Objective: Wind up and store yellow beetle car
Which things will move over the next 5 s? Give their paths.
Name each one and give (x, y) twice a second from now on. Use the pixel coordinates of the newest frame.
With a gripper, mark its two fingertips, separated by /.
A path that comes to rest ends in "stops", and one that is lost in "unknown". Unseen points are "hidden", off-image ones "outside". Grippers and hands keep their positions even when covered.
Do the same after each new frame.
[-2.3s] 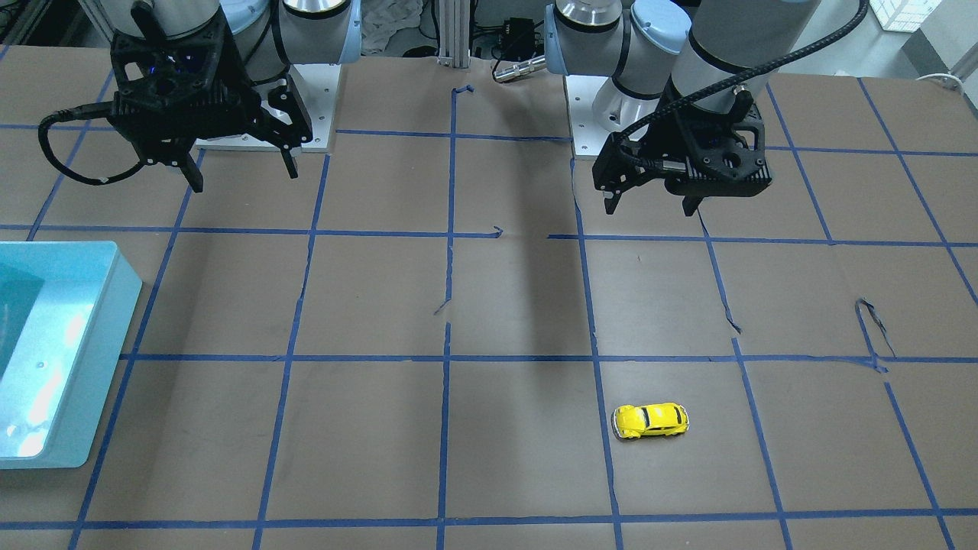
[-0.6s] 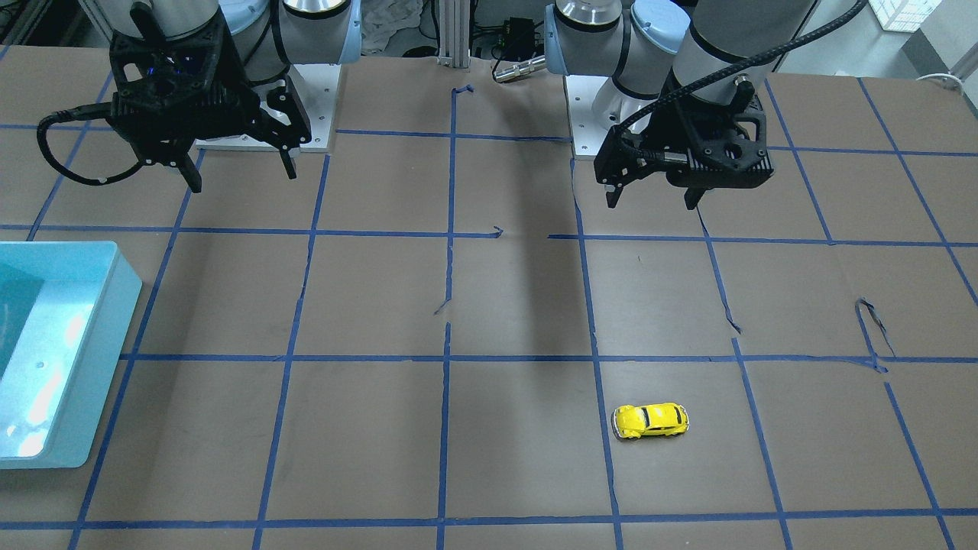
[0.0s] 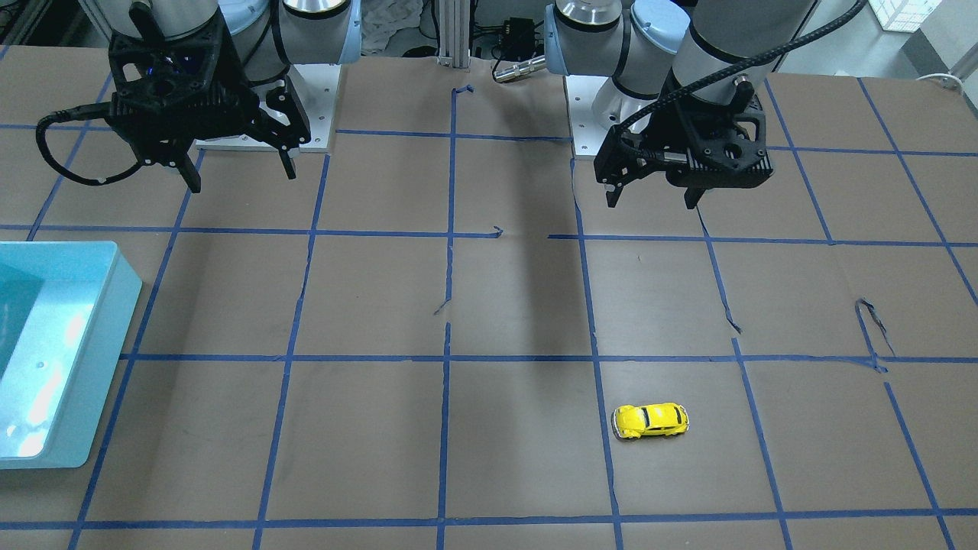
robot's left gripper: (684, 204)/(613, 202) (684, 203)/(613, 202) (681, 212)/(611, 212) (678, 213)/(617, 231) (677, 235)/(642, 279) (670, 278)/(661, 333) (658, 355)/(657, 412) (642, 384)/(643, 440) (651, 388)/(657, 444) (648, 387)/(657, 443) (646, 392)/(653, 436)

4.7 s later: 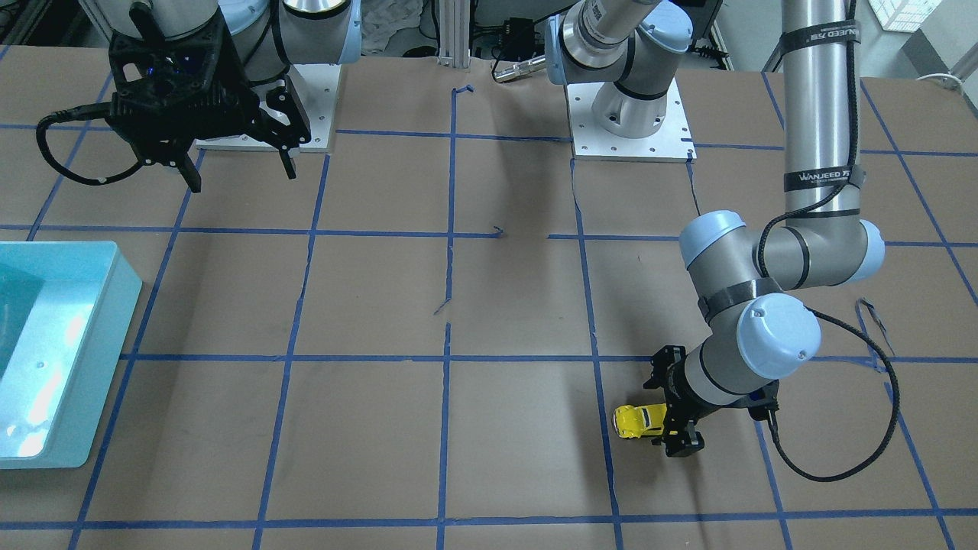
yellow beetle toy car: (651, 420) (646, 417) (641, 416) (633, 416) (624, 416) (619, 416) (632, 417) (646, 417) (662, 416) (679, 414) (691, 413)
robot's left gripper: (647, 387)/(656, 442) (645, 401)/(649, 429) (629, 401)/(634, 429) (614, 402)/(617, 429) (611, 402)/(615, 429) (614, 403)/(617, 430) (626, 404)/(630, 431) (639, 405)/(644, 432) (657, 405)/(662, 432) (675, 404)/(680, 431) (683, 401)/(687, 428)

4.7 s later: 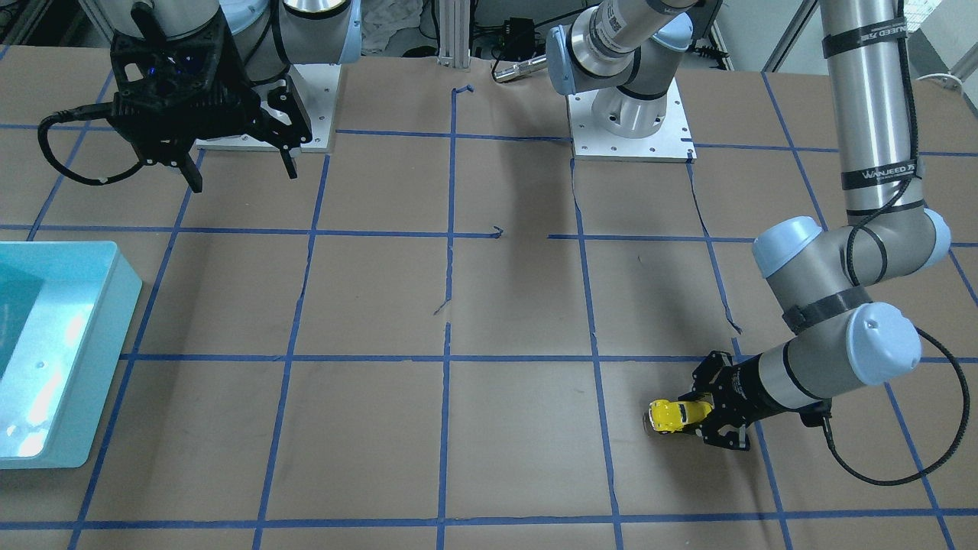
yellow beetle toy car: (685, 414) (695, 413) (705, 412) (712, 412) (715, 412) (550, 401) (385, 389) (244, 379) (179, 373) (164, 371) (164, 371)
robot's left gripper: (680, 403)/(684, 429) (689, 401)/(693, 427) (703, 400)/(707, 426) (713, 399)/(716, 424) (714, 401)/(719, 428) (720, 388)/(731, 440) (750, 373)/(739, 427) (780, 328)/(727, 363) (764, 304)/(706, 333) (715, 281)/(651, 303) (675, 235)/(604, 239)
robot's right gripper: (289, 170)/(202, 182) (289, 170)/(202, 182) (289, 169)/(202, 182) (289, 170)/(202, 182) (289, 170)/(202, 182) (289, 170)/(202, 182) (289, 170)/(202, 182) (289, 170)/(202, 182) (289, 170)/(202, 182) (288, 170)/(201, 183) (254, 189)/(166, 207)

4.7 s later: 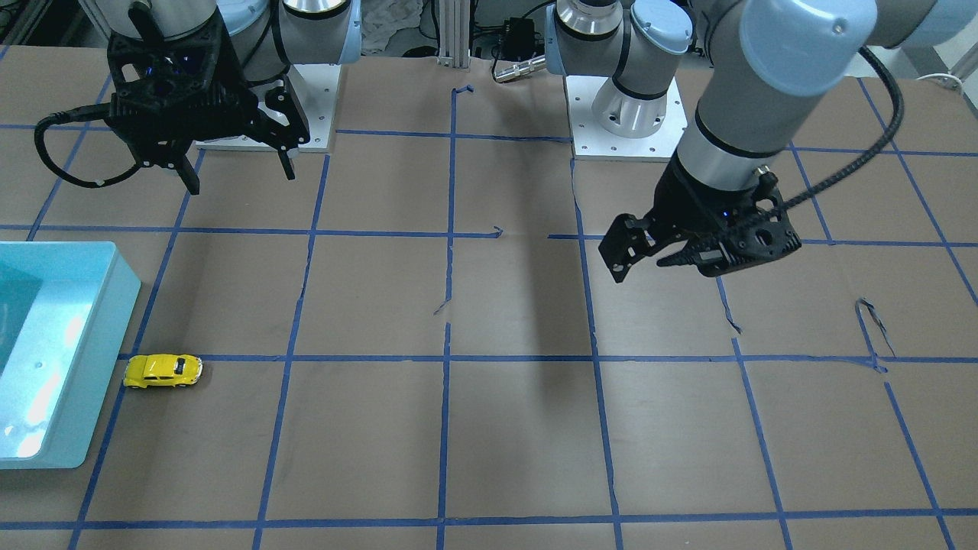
yellow beetle toy car: (164, 371) (164, 371) (164, 371) (164, 371) (164, 371) (164, 370) (166, 369) (155, 367) (93, 361) (30, 355) (23, 355)
robot's left gripper: (685, 260)/(620, 277) (676, 219)/(604, 217) (676, 195)/(604, 189) (674, 191)/(603, 182) (671, 186)/(601, 178) (670, 185)/(601, 177) (676, 181)/(605, 172) (682, 181)/(611, 173) stops
robot's right gripper: (285, 172)/(197, 186) (229, 208)/(148, 237) (192, 283)/(142, 335) (179, 328)/(156, 386) (164, 346)/(150, 403) (162, 343)/(153, 397) (165, 344)/(158, 386) (165, 351)/(160, 378) (130, 343)/(123, 374) (19, 335)/(7, 368) outside

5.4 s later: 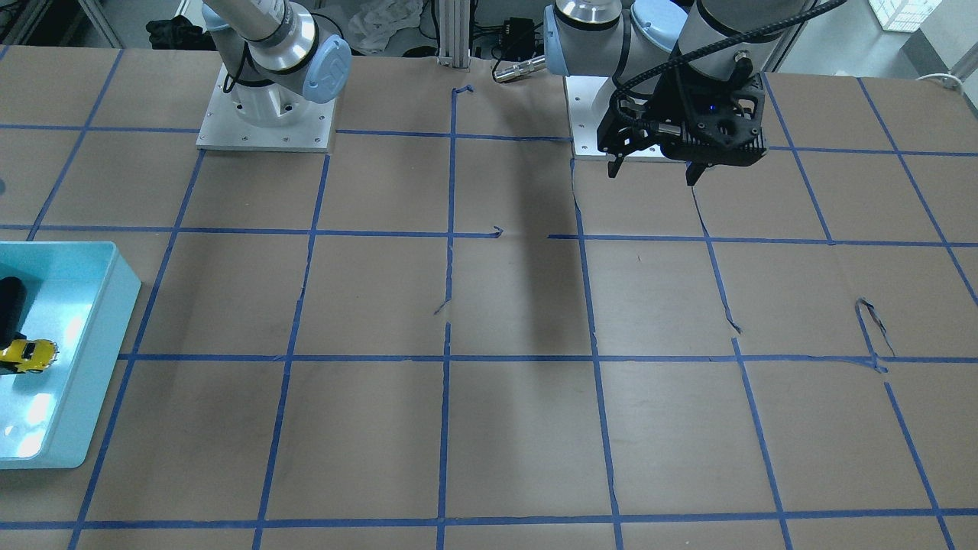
robot's left gripper: (685, 181)/(614, 173) (685, 181)/(614, 173) (691, 181)/(619, 174) (710, 186)/(637, 182) (690, 191)/(618, 181) stops
robot's right gripper: (13, 340)/(5, 367) (28, 333)/(18, 369) outside outside (56, 194)/outside (157, 182)/(84, 232) (197, 190)/(108, 213) (235, 190)/(146, 196) (256, 194)/(169, 198) stops

